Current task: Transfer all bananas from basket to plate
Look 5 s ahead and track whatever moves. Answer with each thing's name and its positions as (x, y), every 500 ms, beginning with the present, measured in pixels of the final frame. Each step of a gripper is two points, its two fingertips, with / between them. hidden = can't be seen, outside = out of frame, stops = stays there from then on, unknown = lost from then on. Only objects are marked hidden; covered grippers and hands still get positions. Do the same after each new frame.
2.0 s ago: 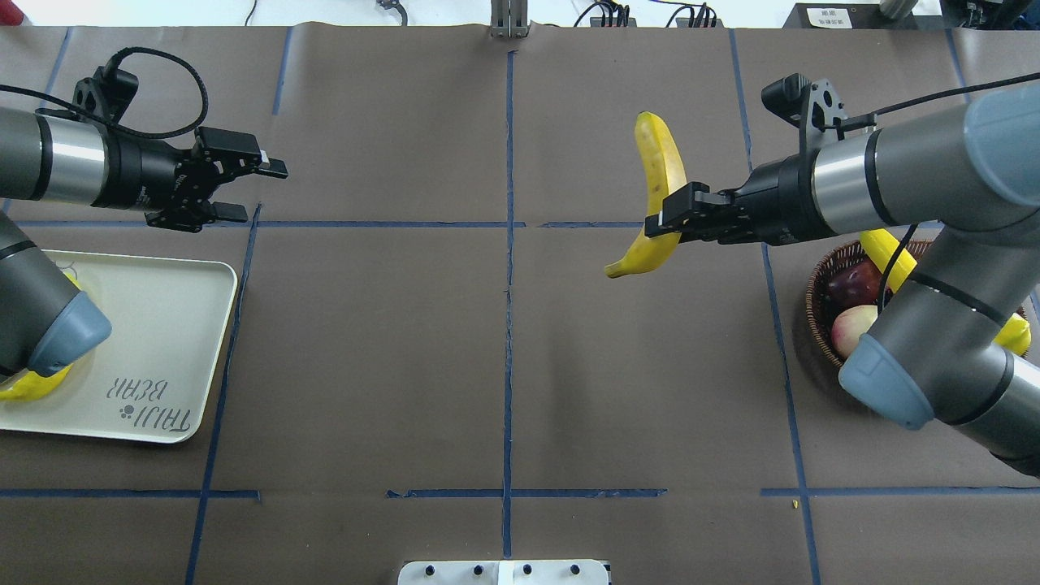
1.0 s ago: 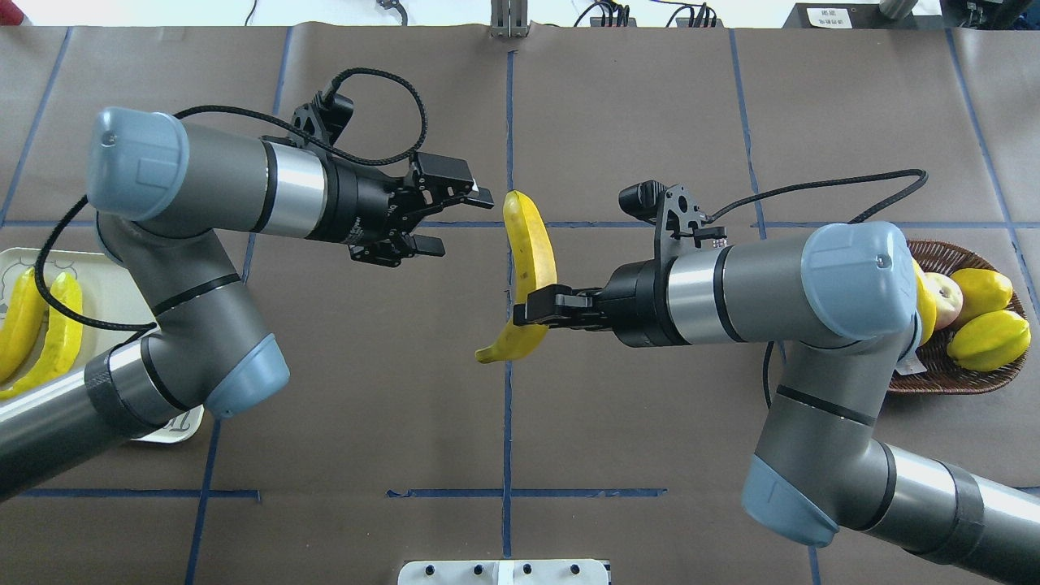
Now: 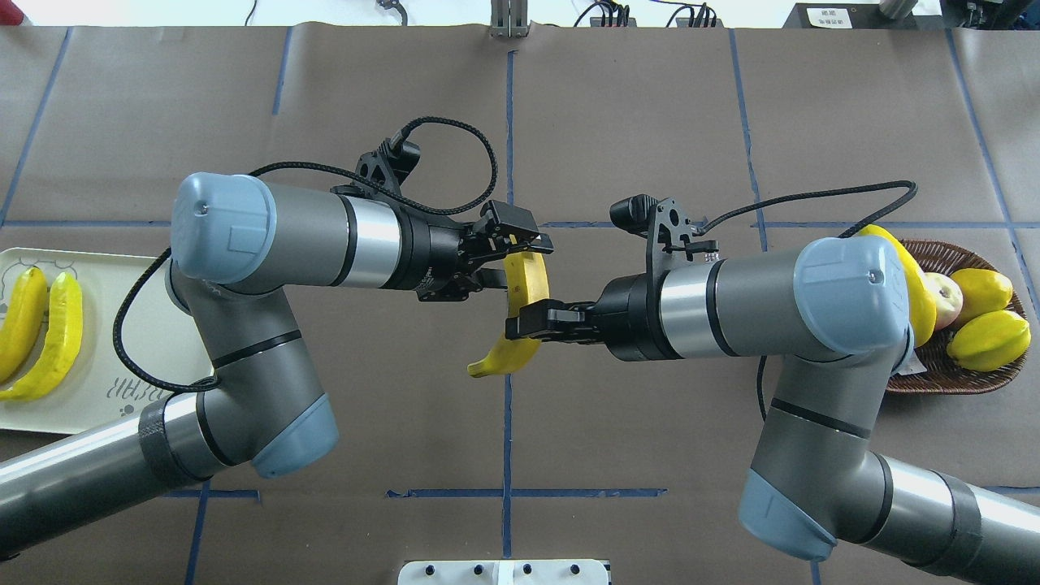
ripe yellow banana: (522, 297) (522, 298) (521, 298) (466, 278) (322, 269) (156, 309) (98, 336) (107, 345) stops
robot's left gripper: (508, 280)/(550, 245) (518, 276)/(548, 251) (524, 268)/(541, 254) (498, 252)/(515, 238) (337, 233)/(353, 221) (164, 286)/(183, 281) (100, 312)/(120, 307) (83, 318)/(124, 308) (80, 313)/(139, 297) (92, 290)/(151, 271) (106, 281)/(165, 262)
robot's right gripper: (506, 330)/(530, 333) (506, 331)/(530, 334) (496, 331)/(546, 337) (498, 323)/(558, 332) (564, 253)/(627, 271) (663, 200)/(727, 213) (701, 210)/(766, 215) (725, 212)/(790, 216) (837, 243)/(901, 231) (895, 274)/(956, 258) (882, 280)/(941, 266)

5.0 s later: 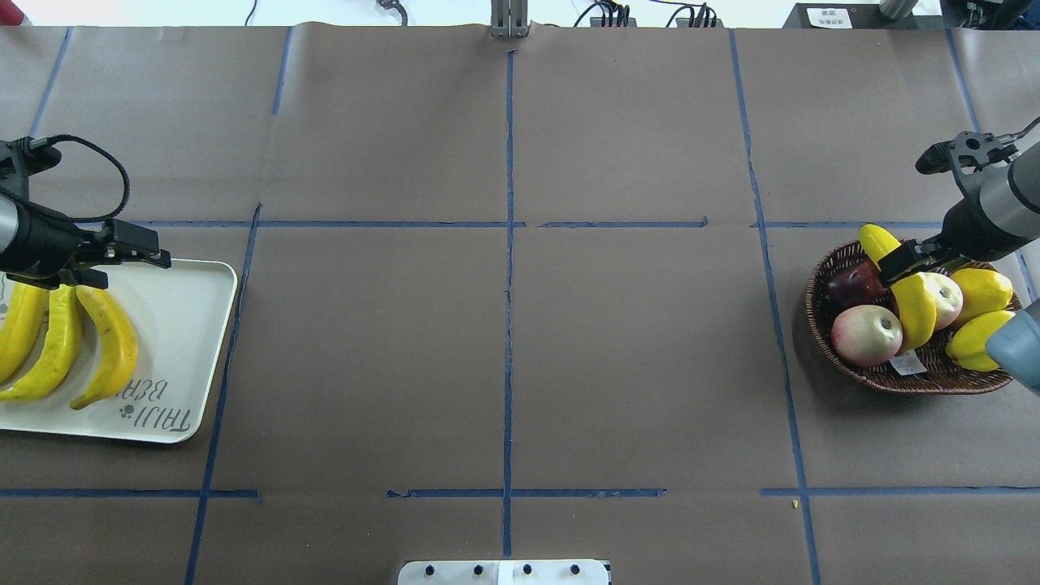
bright yellow banana: (905, 284) (905, 284) (906, 285) (913, 287) (934, 282) (933, 253) (822, 245) (664, 249) (624, 287) (584, 325) (552, 354)
robot's left gripper: (107, 280)/(166, 262) (114, 277)/(173, 258) (118, 274)/(176, 256) (118, 274)/(177, 255) (119, 273)/(177, 255) (121, 272)/(179, 254) (169, 269)/(224, 244) (256, 260)/(305, 224) (377, 276)/(424, 236) (453, 290)/(505, 256) (496, 303)/(551, 271)
robot's right gripper: (882, 281)/(941, 267) (892, 300)/(952, 286) (885, 315)/(942, 300) (900, 319)/(929, 311) (912, 313)/(938, 306) (929, 286)/(954, 281) (803, 218)/(827, 223) (635, 273)/(655, 279) (569, 356)/(586, 357) (535, 381)/(553, 382) (529, 382)/(546, 382)

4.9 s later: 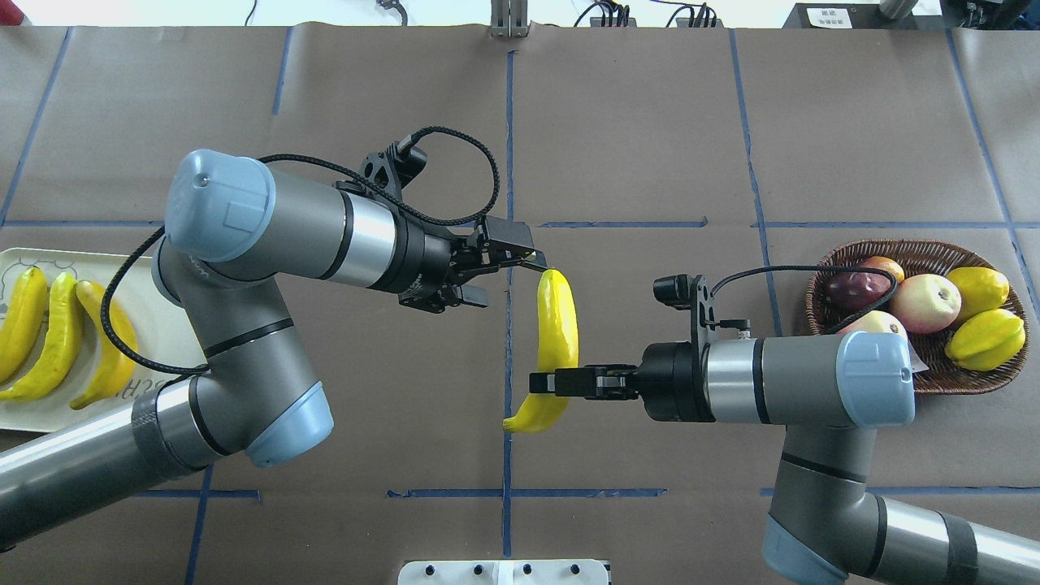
bright yellow banana: (552, 354) (552, 354) (552, 354) (552, 352) (526, 332) (379, 297) (235, 307) (146, 335) (149, 343) stops
robot's left gripper: (489, 298)/(543, 266) (523, 319)/(579, 289) (540, 322)/(583, 299) (552, 316)/(572, 305) (535, 299)/(555, 287) (381, 247)/(401, 236) (234, 269)/(258, 263) (152, 296)/(178, 293) (116, 299)/(178, 291) (64, 255)/(137, 250) outside
robot's right gripper: (529, 383)/(547, 383) (528, 382)/(546, 382) (529, 382)/(546, 382) (527, 382)/(548, 382) (527, 374)/(567, 376) (584, 276)/(636, 292) (729, 202)/(793, 208) (846, 190)/(913, 177) (905, 181)/(970, 166) (988, 170)/outside outside

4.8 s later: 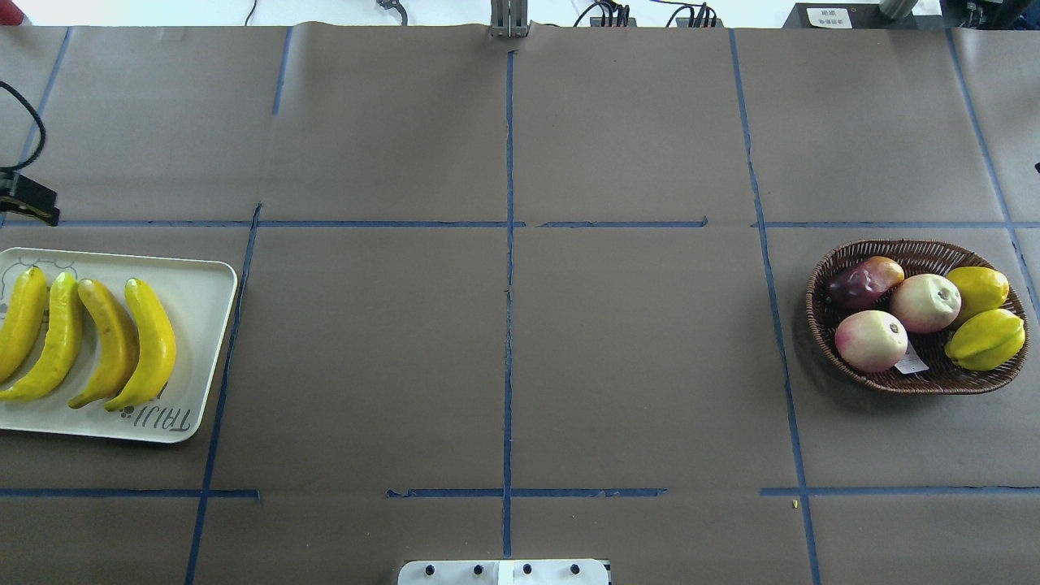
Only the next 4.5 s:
robot's left gripper: outside/(54, 220) outside outside outside outside stops

